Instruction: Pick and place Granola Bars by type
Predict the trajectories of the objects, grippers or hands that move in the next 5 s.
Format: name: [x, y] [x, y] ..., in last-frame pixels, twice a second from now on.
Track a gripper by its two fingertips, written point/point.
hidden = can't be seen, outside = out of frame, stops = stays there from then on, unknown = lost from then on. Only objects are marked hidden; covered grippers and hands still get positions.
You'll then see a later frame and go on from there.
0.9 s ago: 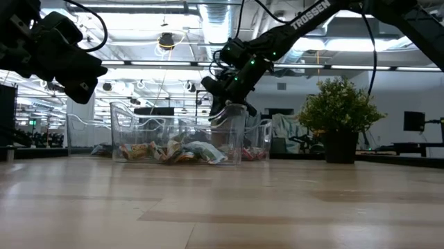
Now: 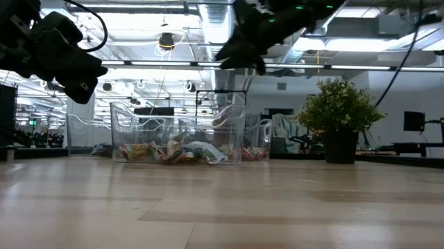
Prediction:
robot's right gripper: [215, 59]/[219, 67] [275, 50]/[276, 62] [325, 60]/[319, 70] [346, 56]/[337, 65] [356, 61]/[346, 70] [361, 61]/[351, 69] stops

